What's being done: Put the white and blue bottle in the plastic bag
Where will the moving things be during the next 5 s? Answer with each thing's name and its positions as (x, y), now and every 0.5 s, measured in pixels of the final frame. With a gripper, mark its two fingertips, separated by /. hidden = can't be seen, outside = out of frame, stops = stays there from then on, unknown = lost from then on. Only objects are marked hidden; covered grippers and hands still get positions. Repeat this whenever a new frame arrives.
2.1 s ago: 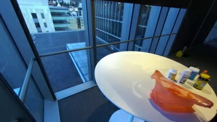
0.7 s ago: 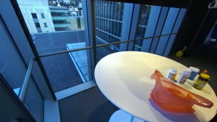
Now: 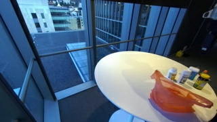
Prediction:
white and blue bottle: (184, 77) (184, 77) (184, 77) (184, 77) (184, 77) (184, 77) (184, 77) (183, 75) (182, 72) (181, 67) (181, 64)
gripper: (209, 51)/(203, 55) (206, 54)/(200, 57) (203, 61)/(197, 64) (198, 67)/(192, 71) (193, 68)/(188, 73) (188, 70)/(185, 74) (186, 70)/(184, 72) (185, 69)/(184, 71) (185, 64)/(183, 66) (183, 56)/(182, 57) (180, 56)/(180, 58)

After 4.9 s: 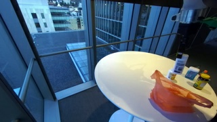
white and blue bottle: (180, 64) (182, 65) (178, 68) (171, 73) (167, 77) (165, 79) (163, 80) stops
orange plastic bag: (176, 96) (176, 96) (176, 96) (176, 96) (176, 96) (174, 94) (171, 91) stops
gripper: (180, 56)/(180, 58) (181, 56)/(180, 58) (179, 59)/(178, 61) (170, 65)/(170, 68) (166, 70)/(166, 73) (163, 71)/(163, 73) (162, 72)/(161, 75) (162, 72)/(161, 76) (163, 67)/(162, 74) (177, 64)/(176, 70) (197, 55)/(192, 60)

